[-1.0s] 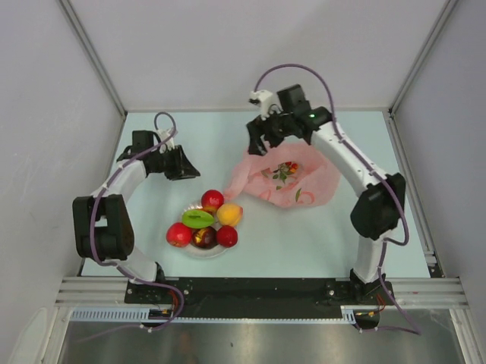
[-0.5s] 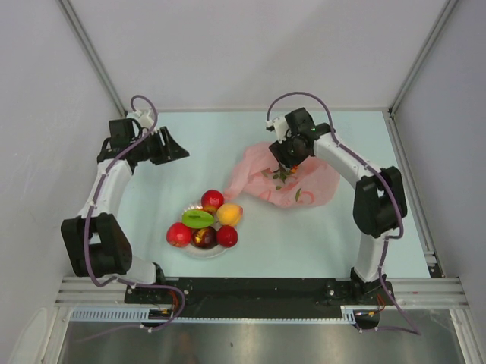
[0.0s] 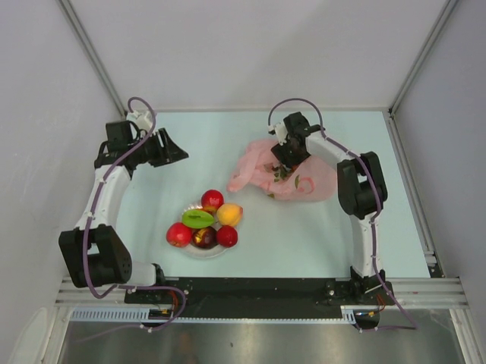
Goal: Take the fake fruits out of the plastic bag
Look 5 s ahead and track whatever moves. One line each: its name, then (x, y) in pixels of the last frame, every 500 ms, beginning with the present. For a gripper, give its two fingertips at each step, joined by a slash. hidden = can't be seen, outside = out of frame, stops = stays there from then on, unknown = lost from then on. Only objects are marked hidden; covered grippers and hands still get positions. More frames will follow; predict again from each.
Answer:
fake berry sprig with green leaves: (284, 170) (284, 170) (286, 172) (284, 180) (255, 193) (221, 217) (211, 221) stops
robot's left gripper: (179, 157)/(187, 155) (179, 161)/(188, 158) (182, 157)/(190, 154) (190, 155)/(198, 153) (189, 148)/(199, 147) (169, 149)/(182, 148) (168, 151)/(182, 151) (168, 151)/(182, 151) (162, 151)/(183, 151) (144, 146)/(169, 147) (140, 146)/(167, 147)
robot's right gripper: (286, 171)/(297, 162) (288, 166)/(291, 164) (291, 168)/(294, 164) (296, 185)/(298, 182) (256, 190)/(257, 184) (221, 219)/(220, 214) (218, 222)/(217, 217) (220, 223)/(217, 199) (259, 158)/(275, 136) (300, 147)/(325, 141) (296, 143)/(321, 137)

